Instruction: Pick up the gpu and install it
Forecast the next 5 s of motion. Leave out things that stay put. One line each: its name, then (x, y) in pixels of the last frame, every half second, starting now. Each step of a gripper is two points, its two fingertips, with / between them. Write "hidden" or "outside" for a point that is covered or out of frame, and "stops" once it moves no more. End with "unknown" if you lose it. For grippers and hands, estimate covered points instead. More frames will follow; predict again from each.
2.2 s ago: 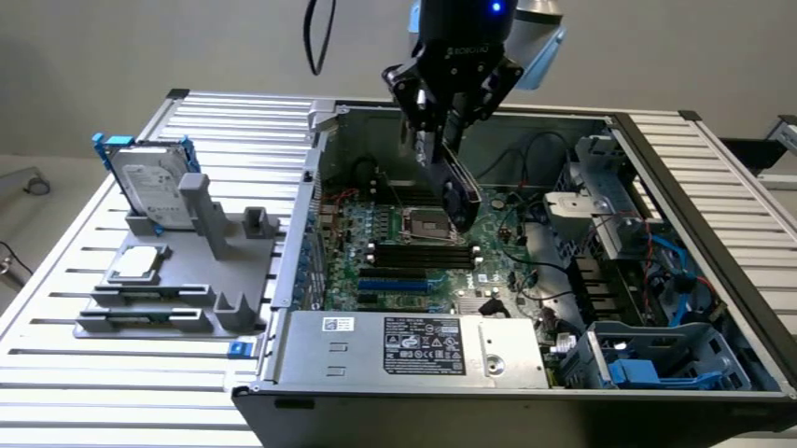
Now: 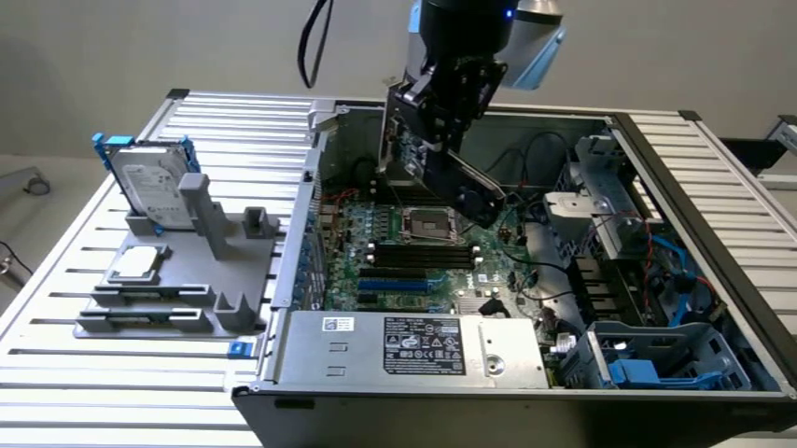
black graphics card: (443, 177) (443, 177) (442, 178) (441, 179) (441, 182) (440, 185) (439, 188) (438, 192) (435, 197) (432, 203) (430, 209)
gripper: (445, 158)/(435, 164) (444, 159)/(436, 166) (444, 161)/(437, 169) (444, 163)/(438, 171) (443, 166)/(439, 174) (443, 169)/(439, 178) (442, 172)/(440, 181) (441, 175)/(440, 185) (440, 182)/(440, 192) (433, 189)/(433, 199) (430, 196)/(431, 206)

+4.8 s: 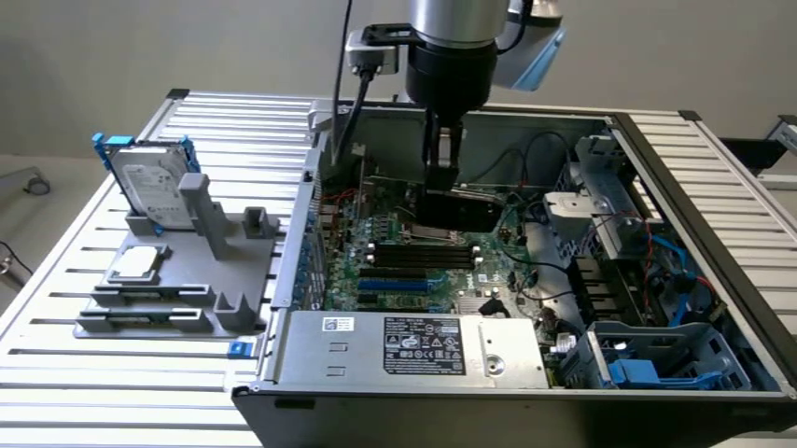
black graphics card: (431, 207) (428, 213) (426, 220) (423, 226) (420, 233) (415, 237) (410, 242) (405, 246) (400, 250) stops
gripper: (431, 193)/(431, 203) (429, 202)/(430, 212) (426, 210)/(427, 220) (424, 216)/(425, 226) (420, 222)/(421, 232) (416, 227)/(417, 238) (411, 232)/(412, 243) (405, 236)/(407, 247) (395, 240)/(396, 251) stops

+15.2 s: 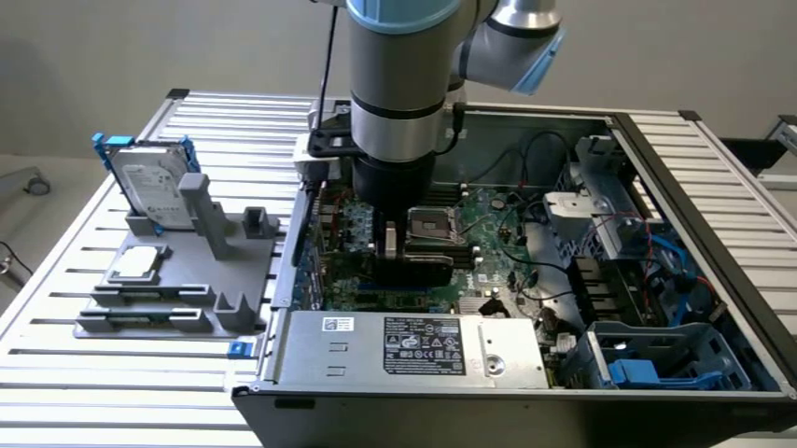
gripper: (386, 258)/(386, 269) (387, 257)/(387, 269) (388, 257)/(388, 269) (387, 258)/(388, 269) (387, 259)/(387, 270) (387, 258)/(387, 269) (386, 246)/(386, 269) (386, 239)/(387, 268) (388, 236)/(389, 260) (390, 242)/(390, 252) (390, 247)/(390, 247)

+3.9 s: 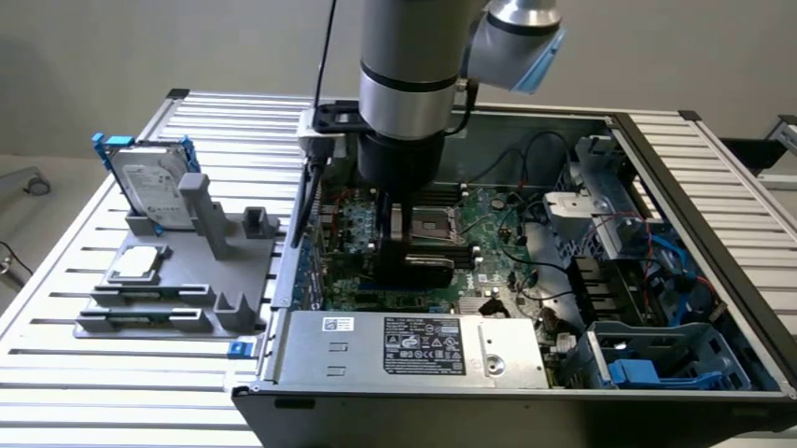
gripper: (388, 235)/(388, 262) (389, 242)/(390, 253) (390, 247)/(390, 247) (390, 251)/(390, 251) (390, 253)/(390, 253) (390, 254)/(390, 254) (388, 251)/(388, 251) (385, 248)/(385, 248) (372, 246)/(372, 246) (359, 243)/(359, 244) (348, 241)/(348, 242)

